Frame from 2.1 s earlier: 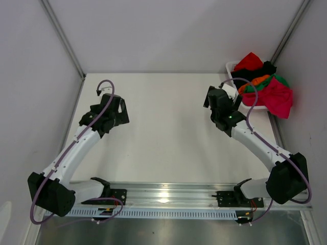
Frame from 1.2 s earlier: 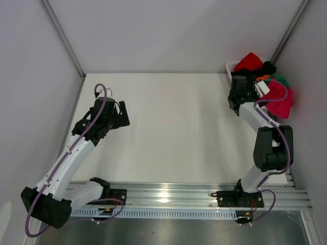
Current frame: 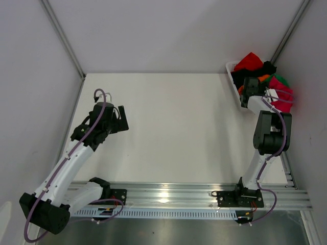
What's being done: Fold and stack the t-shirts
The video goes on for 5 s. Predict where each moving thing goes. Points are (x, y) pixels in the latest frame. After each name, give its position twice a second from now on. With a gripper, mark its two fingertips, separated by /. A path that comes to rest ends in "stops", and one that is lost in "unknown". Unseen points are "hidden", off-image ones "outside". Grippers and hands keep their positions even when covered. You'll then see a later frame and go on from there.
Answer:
robot's left gripper: (107, 126)/(125, 122) (107, 126)/(125, 123) (106, 128)/(124, 125) (105, 131)/(123, 129) (104, 131)/(122, 129) (104, 131)/(122, 128) (107, 106)/(125, 102) (100, 86)/(119, 80) (98, 98)/(117, 93) (96, 107)/(115, 102) (95, 113)/(113, 108)
robot's right gripper: (261, 94)/(265, 109) (270, 83)/(274, 100) (270, 79)/(274, 95) (261, 84)/(264, 98) (266, 97)/(266, 97) (263, 87)/(266, 94) (237, 70)/(243, 77) (236, 59)/(242, 66) (251, 79)/(257, 89) (268, 88)/(272, 98) (261, 78)/(266, 88)

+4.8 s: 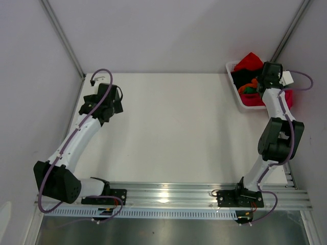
orange t-shirt: (254, 83) (254, 83) (253, 84) (253, 82) (257, 76) (259, 69) (240, 60) (196, 56) (168, 75) (163, 110) (149, 108)
robot's left gripper: (95, 112)/(114, 108) (95, 113)/(113, 108) (95, 113)/(113, 108) (97, 114)/(115, 110) (101, 115)/(118, 112) (102, 116)/(119, 112) (104, 113)/(121, 110) (107, 104)/(124, 100) (107, 91)/(124, 87) (107, 85)/(124, 80) (105, 85)/(122, 80)
robot's right gripper: (263, 80)/(267, 89) (261, 78)/(265, 86) (257, 85)/(257, 85) (252, 77)/(252, 77) (249, 60)/(249, 60) (255, 42)/(255, 42) (225, 27)/(225, 27) (203, 18)/(203, 18) (182, 27)/(182, 27) (156, 65)/(156, 65) (140, 58)/(140, 58)

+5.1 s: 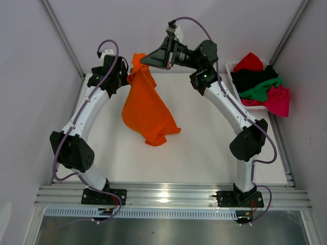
orange t-shirt: (147, 107) (166, 119) (168, 121) (169, 123) stops
robot's left gripper: (104, 85)/(122, 80) (104, 87)/(121, 83) (110, 95)/(127, 91) (124, 98)/(139, 94) (139, 107)/(153, 102) (141, 108)/(153, 103) (140, 109)/(153, 104) (137, 110)/(150, 106) (136, 110)/(150, 106) (134, 111)/(148, 107) (133, 110)/(146, 106)
robot's right gripper: (141, 60)/(141, 60) (184, 86)/(184, 86) (187, 94)/(197, 96) (184, 107)/(194, 110) (180, 122)/(188, 124) (187, 129)/(196, 132) (189, 129)/(195, 135) (187, 125)/(192, 131) (191, 127)/(195, 132) (186, 122)/(188, 125) (187, 125)/(187, 125)

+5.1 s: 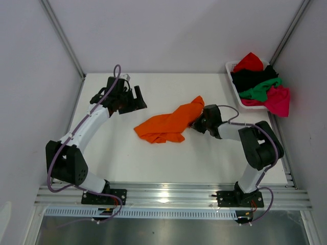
orange t-shirt: (169, 124) (179, 115) (184, 104) (189, 95) (189, 97) (189, 99) (189, 101) stops
robot's left gripper: (133, 110)/(146, 106) (132, 97)/(146, 93) (136, 91)/(149, 88) (153, 90)/(163, 90) (161, 121)/(172, 121) (180, 122)/(191, 125) (183, 125)/(194, 127) (193, 125)/(204, 129) (183, 127)/(195, 131) (189, 130)/(199, 135) (191, 134)/(191, 134)
robot's right gripper: (191, 124)/(191, 124) (205, 82)/(205, 82) (206, 51)/(206, 51) (205, 31)/(205, 31) (201, 39)/(201, 39) (200, 43)/(200, 43) (198, 53)/(198, 53) (201, 56)/(201, 56) (206, 64)/(206, 64) stops

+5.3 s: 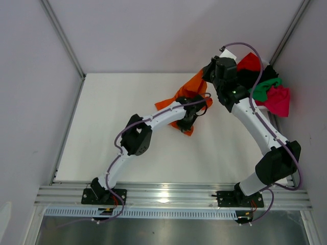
orange t-shirt: (187, 101) (180, 99) (172, 96) (165, 91) (179, 78) (182, 77) (176, 85) (175, 96) (158, 92) (152, 103) (151, 105)
robot's left gripper: (183, 131)/(183, 131) (162, 99)/(162, 99) (117, 87)/(117, 87) (103, 73)/(103, 73) (102, 47)/(102, 47) (92, 41)/(92, 41) (104, 42)/(104, 42) (119, 67)/(119, 67) (109, 60)/(109, 60) (81, 17)/(82, 16) (116, 43)/(116, 43)
robot's right gripper: (205, 68)/(205, 68) (210, 70)/(210, 70) (218, 65)/(218, 65) (225, 57)/(225, 57) (247, 25)/(247, 25) (253, 17)/(253, 17) (247, 20)/(247, 20) (217, 47)/(217, 47) (200, 54)/(200, 54) (197, 61)/(197, 61) (196, 66)/(196, 66)

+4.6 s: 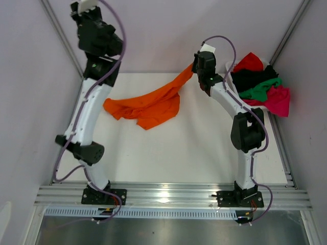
orange t-shirt: (151, 105) (152, 105) (152, 105) (153, 106) (153, 106) (153, 106) (153, 106) (153, 106) (161, 111) (169, 116) (171, 118)
robot's left gripper: (74, 12)/(75, 11) (124, 53)/(124, 53) (143, 90)/(143, 90) (143, 97)/(148, 97) (141, 98)/(151, 96) (141, 95)/(151, 93) (131, 81)/(142, 79) (129, 80)/(139, 77) (128, 79)/(139, 75) (123, 74)/(133, 70) (125, 80)/(135, 76)
robot's right gripper: (196, 62)/(196, 62) (196, 66)/(196, 66) (194, 73)/(194, 73) (186, 78)/(193, 79) (176, 88)/(184, 89) (166, 104)/(173, 105) (160, 106)/(165, 108) (165, 110)/(170, 112) (175, 114)/(181, 116) (197, 124)/(203, 126) (191, 111)/(197, 114)

